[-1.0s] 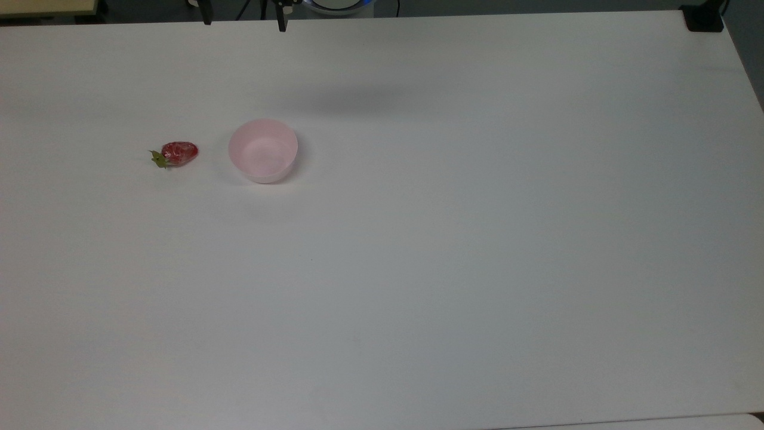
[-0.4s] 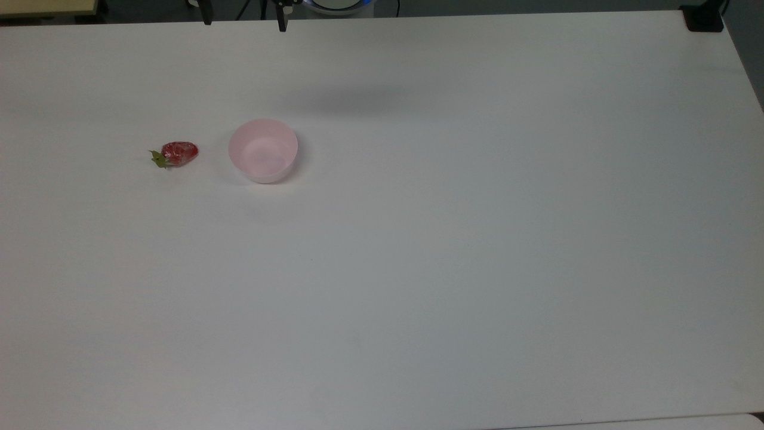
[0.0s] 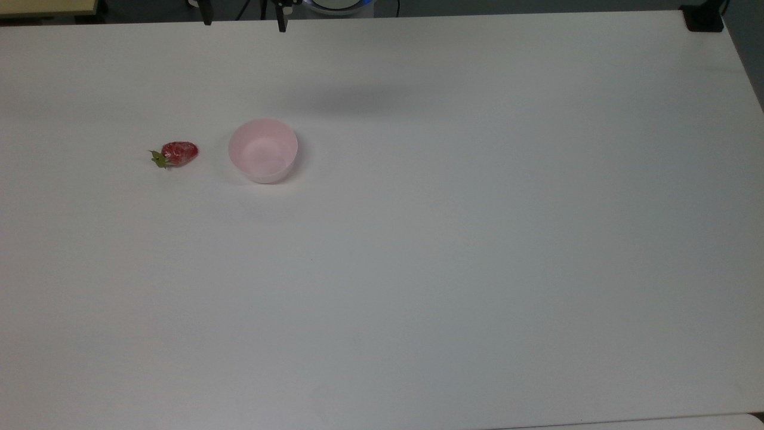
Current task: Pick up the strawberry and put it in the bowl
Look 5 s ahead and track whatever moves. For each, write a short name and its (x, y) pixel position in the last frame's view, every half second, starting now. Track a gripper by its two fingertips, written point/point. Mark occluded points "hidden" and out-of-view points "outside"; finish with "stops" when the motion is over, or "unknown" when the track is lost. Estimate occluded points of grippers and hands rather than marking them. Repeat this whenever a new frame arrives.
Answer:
red strawberry: (175, 154) (175, 154) (175, 154) (175, 154) (175, 152) (173, 150) (173, 150) (190, 151) (238, 147) (263, 155) (272, 158)
gripper: (212, 22)/(280, 28) (167, 34)/(224, 47) (144, 82)/(180, 111) (158, 121)/(181, 153) (162, 135)/(180, 166) (172, 153)/(184, 173) (174, 157)/(183, 172) (187, 157)/(197, 171) (243, 149)/(259, 162) (245, 149)/(271, 170) (235, 130)/(272, 161)

